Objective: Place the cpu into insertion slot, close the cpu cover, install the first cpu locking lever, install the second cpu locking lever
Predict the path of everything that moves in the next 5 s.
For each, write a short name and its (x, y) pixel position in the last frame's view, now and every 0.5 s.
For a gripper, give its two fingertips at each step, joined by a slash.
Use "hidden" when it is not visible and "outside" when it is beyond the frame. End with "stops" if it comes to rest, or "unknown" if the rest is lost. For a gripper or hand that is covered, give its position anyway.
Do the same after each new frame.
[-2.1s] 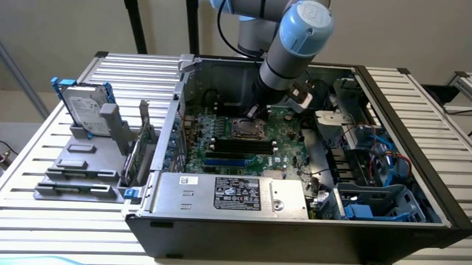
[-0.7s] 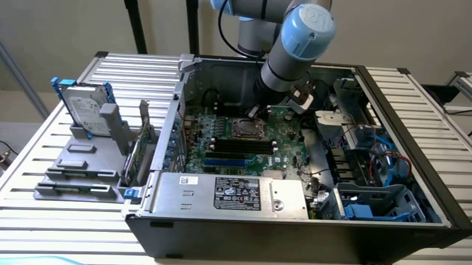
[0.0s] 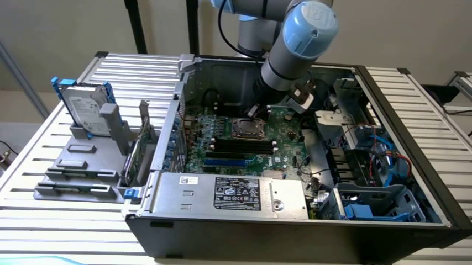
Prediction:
gripper: (252, 117)/(252, 117) (251, 118)/(251, 118) (251, 118)/(251, 118) (251, 118)/(251, 118) (251, 118)/(251, 118) (251, 120)/(251, 120) (250, 123)/(250, 123) (249, 124)/(249, 124) (248, 125)/(249, 125) (247, 125)/(247, 125) (241, 126)/(241, 126)

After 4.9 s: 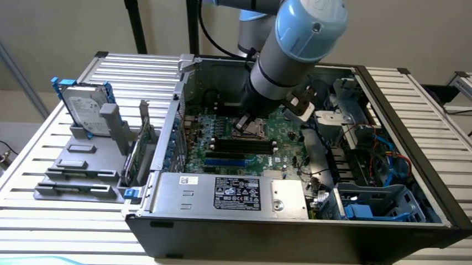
gripper: (242, 126)/(242, 126) (237, 127)/(237, 127) (235, 127)/(235, 127) (234, 130)/(234, 130) (232, 132)/(232, 131) (232, 131)/(232, 131) (232, 132)/(232, 132) (231, 133)/(231, 133) stops

